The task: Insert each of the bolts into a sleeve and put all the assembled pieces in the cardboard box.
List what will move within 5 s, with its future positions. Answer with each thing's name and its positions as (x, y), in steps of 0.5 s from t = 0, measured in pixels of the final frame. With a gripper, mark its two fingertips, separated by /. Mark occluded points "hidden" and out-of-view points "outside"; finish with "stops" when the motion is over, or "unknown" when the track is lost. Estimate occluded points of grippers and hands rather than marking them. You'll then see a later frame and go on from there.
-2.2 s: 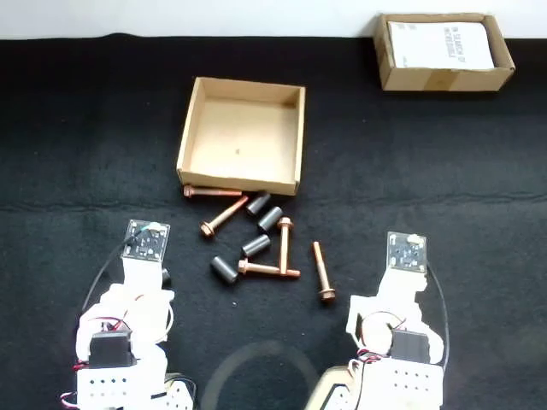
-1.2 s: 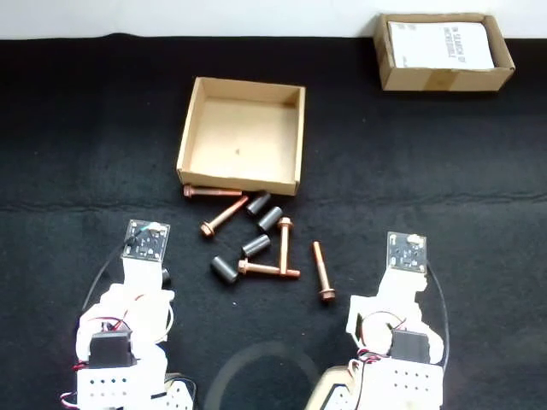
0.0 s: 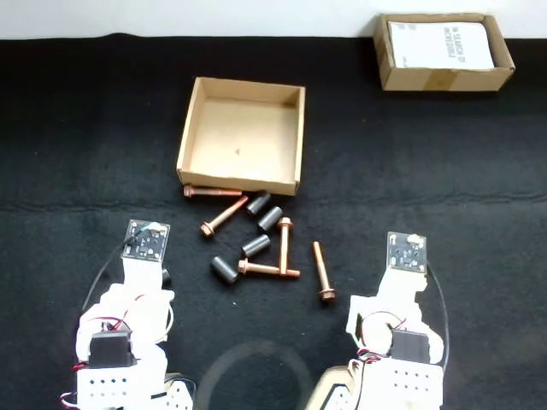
left gripper: (159, 285)/(154, 285) (159, 285)/(154, 285) (159, 285)/(154, 285) (160, 285)/(155, 285) (161, 286)/(156, 286) (157, 282)/(151, 282) (127, 262)/(122, 263) (98, 242)/(92, 244) (100, 265)/(87, 269) (103, 268)/(89, 273) (109, 267)/(96, 272)
right gripper: (384, 295)/(389, 295) (381, 288)/(386, 288) (383, 251)/(389, 251) (397, 241)/(403, 241) (414, 259)/(420, 260) (413, 274)/(419, 276) (336, 280)/(343, 278) (259, 285)/(267, 281) (204, 269)/(218, 257) (197, 266)/(216, 247) (210, 268)/(229, 242)

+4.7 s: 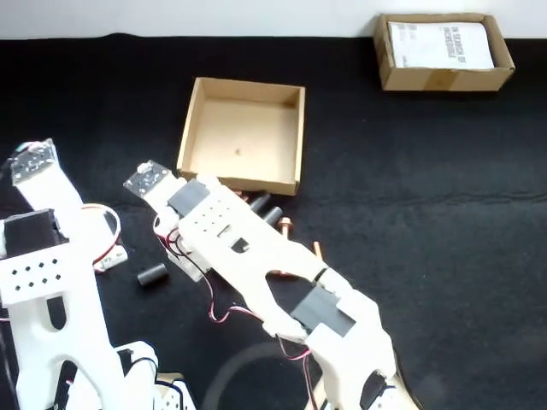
copper bolt: (323, 272) hidden hidden (323, 272) (323, 272) (323, 272) (323, 272) (323, 272) (323, 272) (324, 267) (330, 247)
left gripper: (103, 258)/(90, 263) (114, 273)/(100, 278) (105, 286)/(93, 290) (119, 285)/(106, 287) (166, 262)/(151, 260) (218, 254)/(205, 246) (277, 268)/(275, 251) (321, 274)/(323, 253) (326, 280)/(320, 266) (331, 277)/(320, 272) (338, 238)/(328, 233)
right gripper: (200, 266)/(221, 243) (217, 270)/(233, 242) (216, 272)/(232, 255) (264, 260)/(280, 252) (385, 227)/(402, 225) (457, 207)/(475, 209) outside outside outside outside (502, 305)/(517, 316)

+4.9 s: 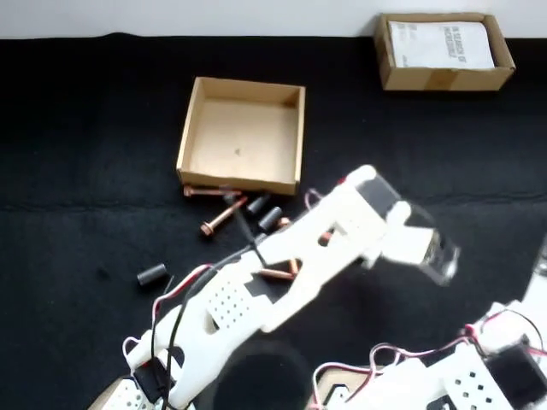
black metal sleeve: hidden (412, 208) (331, 206) hidden hidden hidden hidden hidden hidden (294, 204) hidden
copper bolt: (330, 247) hidden (261, 142) (285, 146) (292, 148) (293, 149) (293, 157) (294, 173) (294, 189) (294, 198) hidden
left gripper: (338, 255)/(327, 251) (339, 168)/(329, 161) (280, 154)/(263, 145) (292, 161)/(274, 152) (300, 161)/(281, 152) (301, 158)/(281, 150) (297, 168)/(273, 157) (285, 194)/(256, 178) (274, 221)/(239, 199) (228, 245)/(196, 225) (133, 266)/(116, 257)
right gripper: (523, 325)/(536, 337) (418, 226)/(443, 232) (317, 207)/(344, 206) (267, 218)/(288, 214) (264, 216)/(283, 213) (269, 211)/(290, 207) (273, 207)/(295, 203) (275, 204)/(299, 201) (277, 201)/(303, 199) (276, 194)/(300, 189) (269, 179)/(285, 169)

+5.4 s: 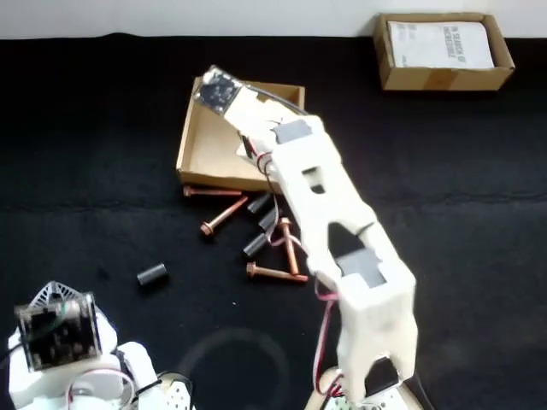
left gripper: (56, 283)/(51, 283) (56, 295)/(51, 295) (56, 292)/(50, 292) (41, 337)/(36, 341) (9, 342)/(4, 346) outside outside outside outside outside outside
right gripper: (263, 167)/(273, 153) (265, 170)/(273, 154) (254, 167)/(268, 138) (188, 196)/(206, 167) (178, 267)/(183, 236) (171, 277)/(175, 245) (160, 290)/(160, 258) (152, 290)/(150, 259) (155, 287)/(150, 263) (158, 282)/(152, 266) (160, 265)/(157, 250)

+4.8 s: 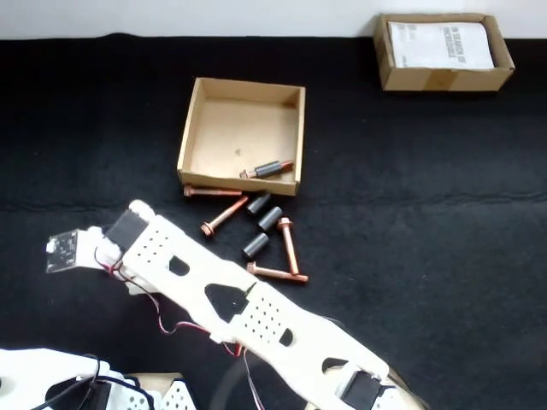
black metal sleeve: hidden hidden hidden (276, 143) (336, 208) (352, 238) (359, 245) (359, 242) stops
left gripper: outside outside outside (113, 242)/(86, 248) (205, 262)/(176, 261) (251, 270)/(224, 264) (276, 278)/(249, 269) (279, 276)/(257, 268) (277, 261)/(260, 254) (273, 236)/(259, 232) (271, 254)/(254, 248)
right gripper: (160, 280)/(155, 265) (160, 243)/(160, 228) (205, 163)/(218, 150) (267, 151)/(288, 140) (326, 216)/(348, 206) (342, 244)/(364, 235) (349, 250)/(370, 242) (349, 247)/(370, 240) stops

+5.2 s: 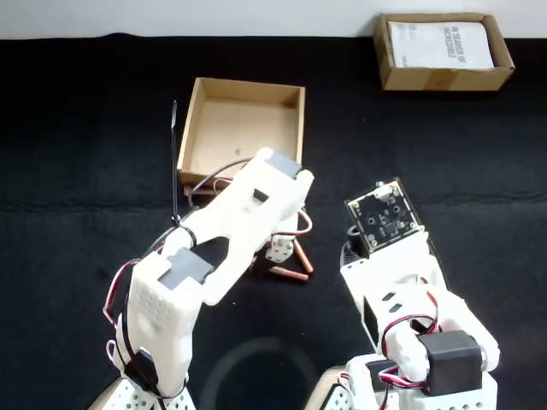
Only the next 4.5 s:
black metal sleeve: (356, 240) (356, 240) (356, 237) (355, 237) (355, 236) (350, 230) (346, 228) (346, 228) (346, 228) (344, 232)
copper bolt: (277, 270) (279, 266) (279, 267) (278, 267) (274, 263) (274, 263) (274, 263) (273, 267) (266, 270) (250, 262)
left gripper: (270, 266)/(251, 258) (267, 263)/(254, 257) (263, 269)/(245, 260) (264, 270)/(247, 261) (267, 254)/(250, 249) (268, 243)/(252, 243) (284, 254)/(250, 260) (275, 256)/(251, 261) (267, 256)/(250, 261) (255, 246)/(240, 249)
right gripper: (346, 244)/(368, 237) (346, 244)/(367, 237) (345, 242)/(367, 235) (345, 241)/(367, 235) (344, 240)/(366, 233) (340, 235)/(362, 227) (336, 234)/(357, 225) (336, 234)/(357, 225) (336, 234)/(357, 225) (334, 239)/(355, 229)

